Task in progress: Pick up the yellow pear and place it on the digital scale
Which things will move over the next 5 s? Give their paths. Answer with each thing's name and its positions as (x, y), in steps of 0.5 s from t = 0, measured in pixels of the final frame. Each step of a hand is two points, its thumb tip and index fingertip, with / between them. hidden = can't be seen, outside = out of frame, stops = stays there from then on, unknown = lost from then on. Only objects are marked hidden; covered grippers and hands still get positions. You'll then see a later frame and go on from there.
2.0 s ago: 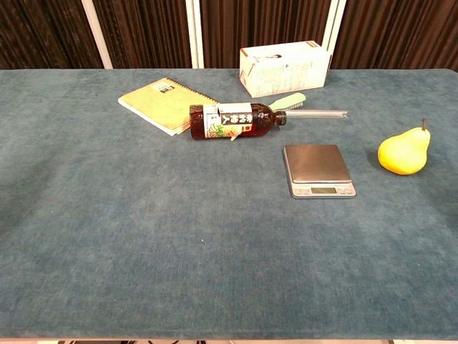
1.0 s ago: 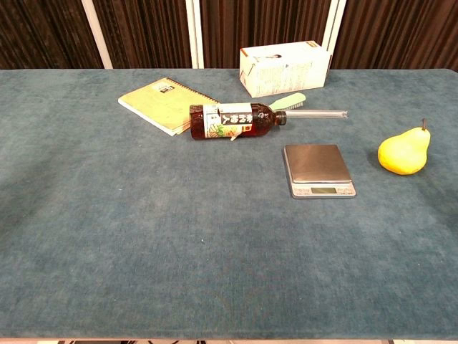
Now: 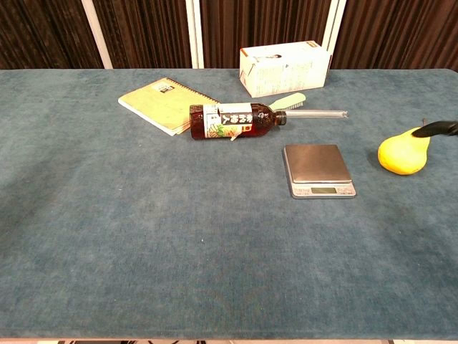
right robot hand: (457, 163)/(412, 134) (405, 189)/(348, 164) (359, 191)/(309, 171) (335, 193)/(290, 176) (330, 198)/(288, 182) (333, 202)/(292, 187) (338, 202)/(297, 188) (342, 204)/(300, 190) (341, 205)/(298, 189) (338, 205)/(297, 189) (336, 207)/(295, 191)

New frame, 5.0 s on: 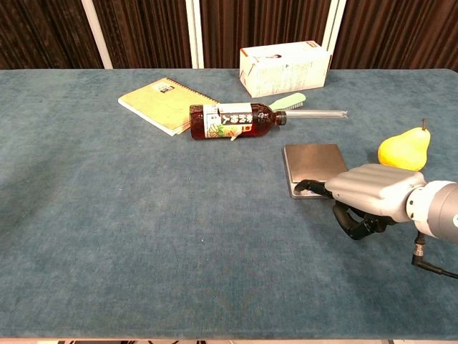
yellow pear: (404, 151) (404, 151) (404, 151) (404, 151) (404, 151) (404, 151) (404, 151) (404, 151) (404, 152) (403, 152) (396, 141)
right robot hand: (336, 207)/(295, 191) (337, 172)/(301, 140) (349, 137)/(322, 89) (376, 120)/(351, 70) (398, 115)/(374, 62) (421, 123)/(404, 70) (415, 139)/(403, 91) (400, 150)/(393, 104) (389, 156)/(382, 114) (387, 160)/(377, 127) (379, 151)/(368, 127)

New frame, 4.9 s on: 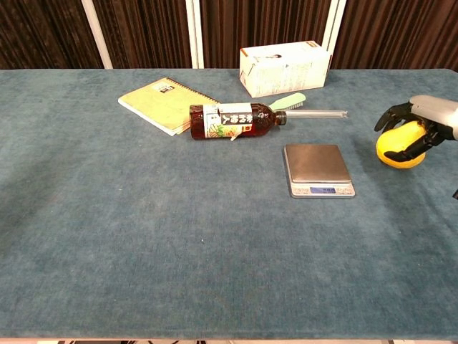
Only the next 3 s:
yellow pear: (402, 145) (369, 128) (325, 130) (318, 141) (314, 144) stops
right robot hand: (385, 154)/(375, 130) (354, 140)/(339, 114) (309, 143)/(297, 118) (302, 154)/(291, 129) (304, 159)/(288, 115) (316, 133)/(297, 82) outside

